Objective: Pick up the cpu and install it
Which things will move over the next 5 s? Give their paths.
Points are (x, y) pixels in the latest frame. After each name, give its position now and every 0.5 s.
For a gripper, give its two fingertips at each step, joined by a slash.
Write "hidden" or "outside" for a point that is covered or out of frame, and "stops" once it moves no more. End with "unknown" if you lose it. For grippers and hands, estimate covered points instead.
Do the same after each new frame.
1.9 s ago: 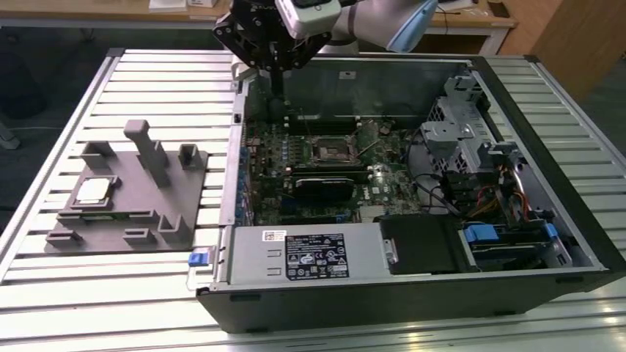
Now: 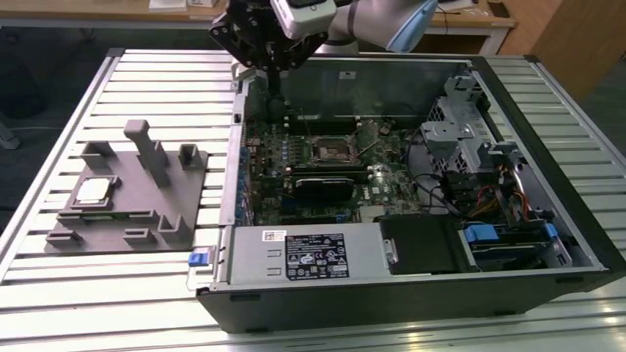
gripper: (277, 102)/(276, 102) (275, 102)/(275, 102) (274, 102)/(274, 102) (273, 102)/(273, 102) (272, 102)/(272, 102) (271, 102)/(271, 102) (270, 102)/(270, 102) (269, 102)/(269, 102) stops

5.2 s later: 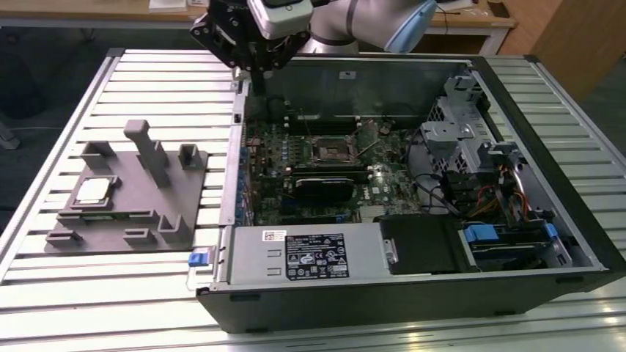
gripper: (262, 102)/(262, 102) (259, 102)/(258, 102) (256, 103)/(255, 103) (253, 103)/(252, 103) (249, 103)/(249, 103) (246, 104)/(246, 104) (243, 104)/(243, 104) (241, 104)/(240, 104) (237, 104)/(237, 104) (234, 105)/(233, 105) (230, 105)/(229, 105)

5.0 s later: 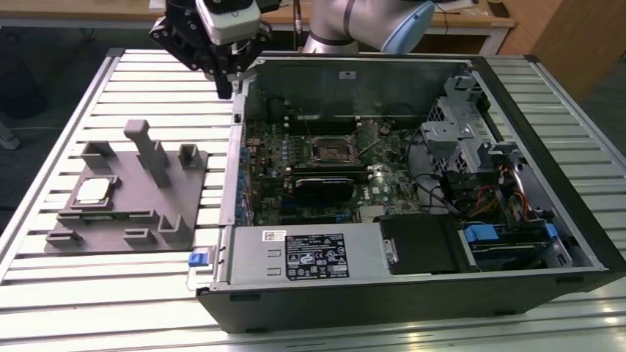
gripper: (230, 105)/(229, 105) (226, 105)/(226, 105) (222, 105)/(222, 105) (219, 105)/(218, 105) (215, 105)/(215, 105) (212, 105)/(212, 105) (209, 105)/(208, 105) (206, 106)/(205, 106) (202, 106)/(202, 106) (199, 106)/(199, 106) (196, 106)/(195, 106)

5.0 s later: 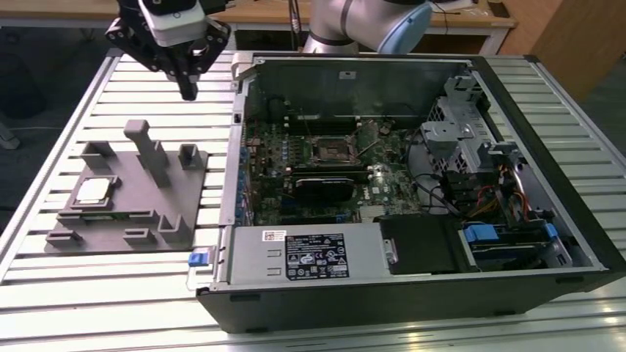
gripper: (196, 106)/(195, 106) (193, 106)/(192, 106) (189, 106)/(189, 106) (186, 106)/(186, 106) (183, 107)/(183, 106) (180, 107)/(180, 107) (177, 107)/(177, 107) (175, 107)/(174, 107) (172, 107)/(172, 107) stops

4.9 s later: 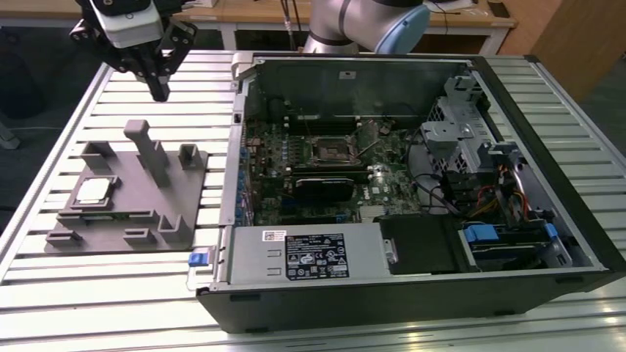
gripper: (169, 107)/(168, 107) (167, 107)/(166, 107) (163, 107)/(162, 107) (159, 107)/(158, 107) (156, 108)/(156, 108) (153, 108)/(153, 108) (150, 108)/(150, 108) (148, 108)/(147, 108) (145, 108)/(145, 108) (142, 108)/(142, 108) (139, 108)/(139, 108)

